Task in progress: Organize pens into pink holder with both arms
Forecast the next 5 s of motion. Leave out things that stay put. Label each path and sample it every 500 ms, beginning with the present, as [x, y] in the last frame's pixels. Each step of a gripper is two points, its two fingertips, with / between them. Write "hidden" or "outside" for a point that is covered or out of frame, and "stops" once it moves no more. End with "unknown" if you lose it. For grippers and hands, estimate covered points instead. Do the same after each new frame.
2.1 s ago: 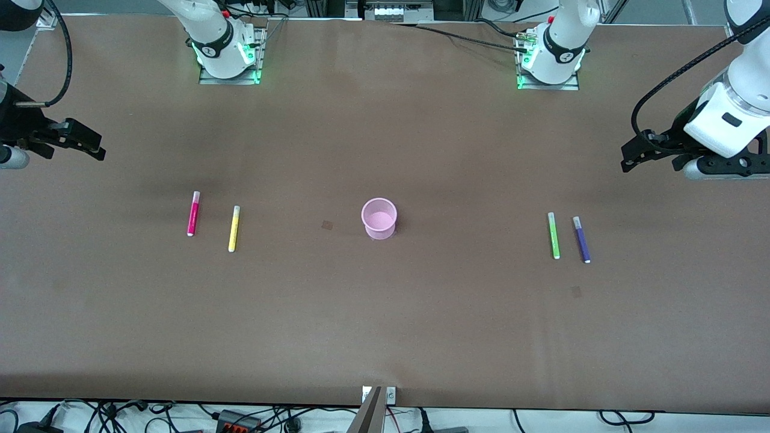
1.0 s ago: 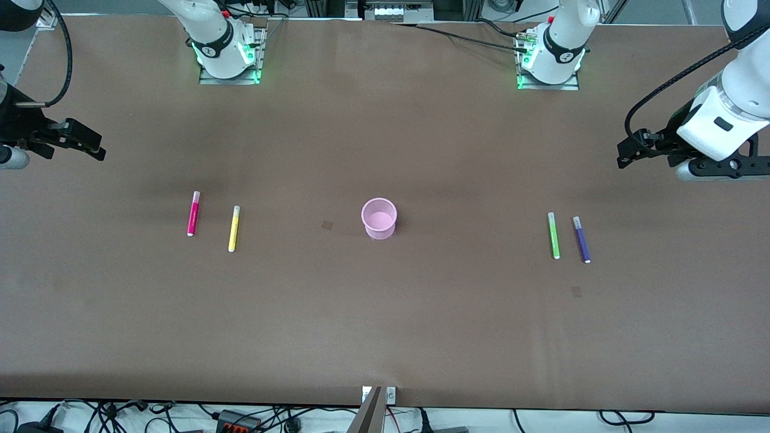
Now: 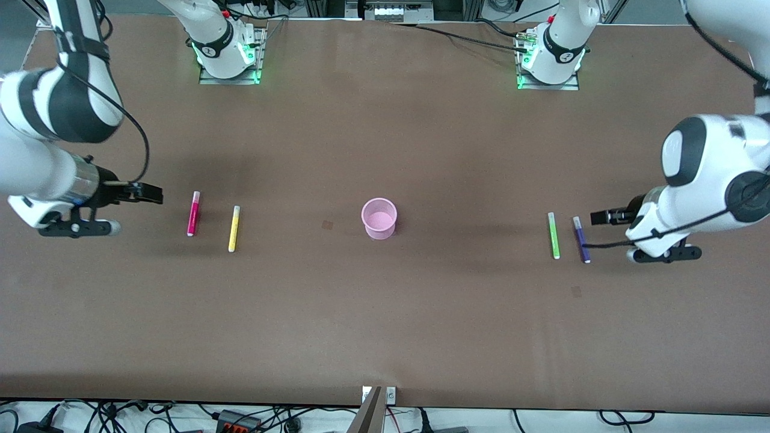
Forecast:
purple pen: [581, 239] [581, 239] [581, 239] [579, 238] [564, 229] [550, 219] [526, 211] [454, 204] [393, 200] [355, 202] [362, 209]
robot's left gripper: [594, 218]/[632, 216] [582, 252]/[615, 253] [576, 255]/[601, 257] [579, 254]/[592, 255] [582, 255]/[588, 255] [583, 249]/[590, 250] [513, 219]/[519, 223] [438, 192]/[443, 198] [370, 189]/[371, 196] [340, 194]/[339, 200] [354, 203]/[352, 209]
robot's right gripper: [117, 199]/[157, 199] [151, 223]/[185, 223] [164, 222]/[195, 223] [171, 224]/[199, 225] [174, 227]/[201, 227] [178, 224]/[199, 225] [179, 227]/[198, 227] [185, 226]/[195, 226] [185, 228]/[191, 228] [181, 232]/[187, 231] [207, 241]/[213, 237]

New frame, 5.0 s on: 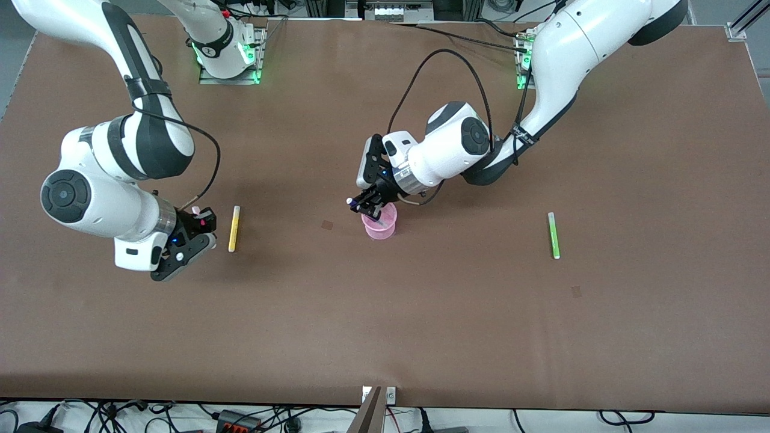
pink pen: [202, 221] [255, 231] [277, 233] [279, 234] [303, 229] [360, 212] [385, 206] [410, 200] [403, 210] [400, 212] [393, 213]
purple pen: [362, 209] [366, 209] [368, 211] [374, 215] stops
robot's left gripper: [353, 203]/[352, 209] [356, 201]/[355, 207] [360, 202]/[359, 208] [368, 197]/[363, 221] [387, 180]/[387, 215] [463, 186]/[481, 221] [544, 183]/[576, 214] [609, 175]/[656, 190] [633, 155]/[682, 161] stops
robot's right gripper: [206, 241]/[212, 237] [260, 239]/[264, 233] [282, 239]/[284, 232] [284, 240]/[287, 233] [306, 237]/[309, 230] [368, 217]/[370, 210] [403, 203]/[405, 196] [422, 203]/[424, 197] [410, 216]/[412, 209] [407, 216]/[409, 209] [399, 214]/[400, 208]

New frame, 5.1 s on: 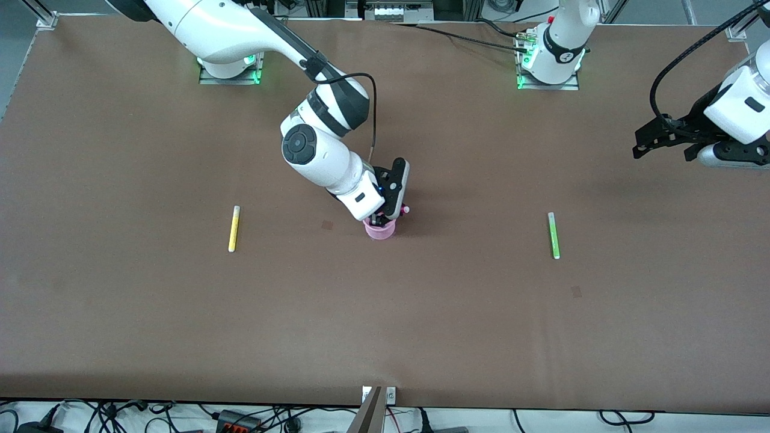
robot's right gripper: [398, 214]/[400, 208] [398, 213]/[400, 207] [399, 212]/[400, 206] [397, 212]/[399, 206] [394, 216]/[395, 210] [390, 220]/[392, 211] [388, 229]/[397, 198] [357, 213]/[377, 179] [285, 216]/[317, 194] [225, 205]/[263, 194] [143, 201]/[185, 199]

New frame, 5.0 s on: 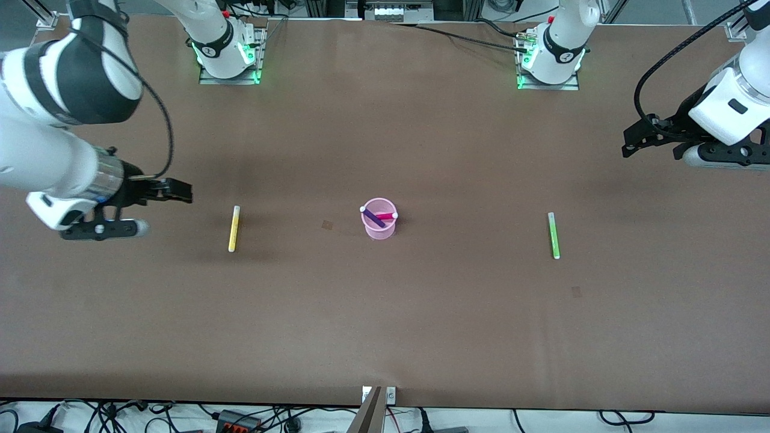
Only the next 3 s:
robot's right gripper: [146, 201]/[187, 199] [97, 204]/[141, 206] [40, 187]/[89, 188] [53, 168]/[101, 169] [64, 153]/[111, 153] [64, 157]/[111, 157] [58, 157]/[105, 157]

